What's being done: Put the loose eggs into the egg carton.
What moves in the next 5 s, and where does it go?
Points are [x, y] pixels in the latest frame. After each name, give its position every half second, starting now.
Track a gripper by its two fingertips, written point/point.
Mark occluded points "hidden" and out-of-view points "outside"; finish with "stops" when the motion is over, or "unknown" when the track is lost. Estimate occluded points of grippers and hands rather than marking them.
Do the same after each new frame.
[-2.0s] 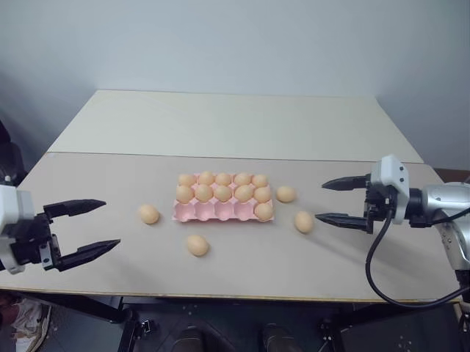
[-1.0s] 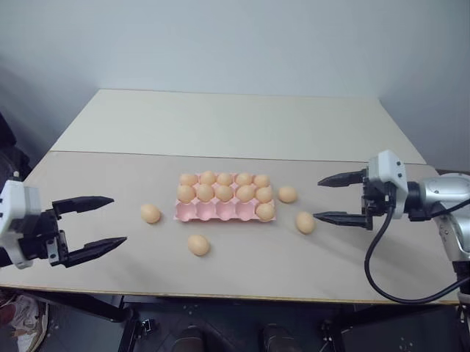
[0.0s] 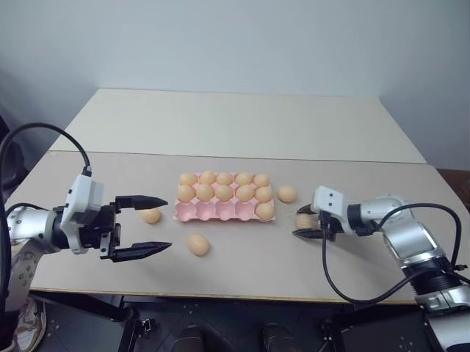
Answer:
light brown egg: [304, 222] [290, 213] [239, 195] [241, 202] [242, 208] [241, 208] [241, 208] [239, 208] [236, 208] [239, 208] [241, 208]
light brown egg: [287, 194] [283, 194] hidden hidden [285, 194] [283, 193] [283, 193] [275, 188] [242, 179] [218, 199] [221, 208]
light brown egg: [150, 213] [146, 215] [148, 214] [147, 214] [146, 214] [145, 214] [146, 214] [142, 215] [139, 216] [142, 215] [145, 214]
left gripper: [168, 203]/[173, 243] [167, 199]/[172, 241] [151, 165]/[164, 202] [140, 181]/[151, 219] [128, 197]/[137, 235] [114, 205]/[124, 242] [152, 183]/[159, 224] [155, 182]/[164, 221] [136, 182]/[150, 219] [129, 189]/[146, 223] [124, 193]/[138, 229]
right gripper: [297, 212]/[292, 232] [281, 202]/[278, 221] [232, 184]/[226, 203] [260, 183]/[254, 208] [288, 181]/[283, 213] [324, 194]/[319, 226] [288, 179]/[281, 204] [277, 180]/[267, 195] [242, 170]/[234, 187] [221, 186]/[213, 206] [257, 183]/[249, 215]

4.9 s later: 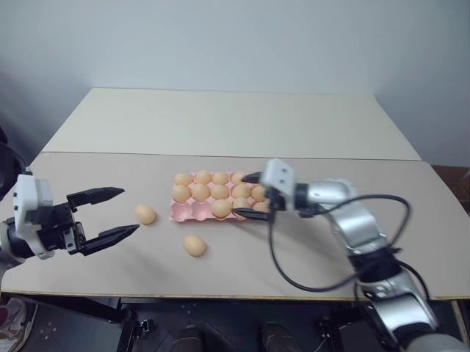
light brown egg: [145, 214] [145, 214] [146, 214] [146, 214] [143, 211] [164, 210] [191, 209] [202, 209] stops
light brown egg: [194, 246] [194, 246] [195, 245] [195, 245] [195, 245] [195, 245] [195, 245] [196, 245] [196, 245] [197, 245] [195, 233]
left gripper: [125, 190]/[140, 225] [119, 203]/[131, 238] [118, 199]/[132, 231] [122, 194]/[140, 220] [144, 200]/[158, 214] [168, 194]/[181, 211] [192, 184]/[205, 208] [195, 182]/[207, 211] [188, 196]/[194, 230] [181, 210]/[182, 248] [191, 213]/[190, 246]
right gripper: [241, 180]/[231, 210] [305, 194]/[302, 227] [307, 194]/[304, 227] [306, 194]/[303, 228] [299, 194]/[298, 230] stops

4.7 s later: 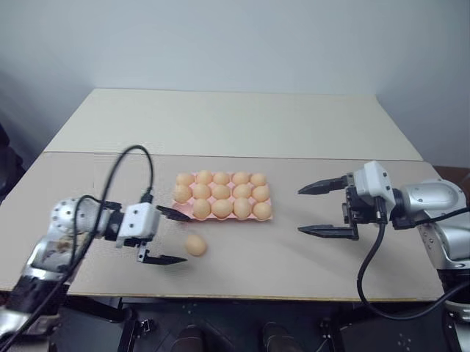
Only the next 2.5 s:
light brown egg: [195, 245] [195, 225] [186, 199] [184, 204] [183, 208] [182, 210]
left gripper: [192, 220]/[188, 260] [191, 208]/[192, 237] [188, 190]/[194, 208] [162, 190]/[170, 215] [135, 191]/[146, 223] [117, 199]/[130, 234]

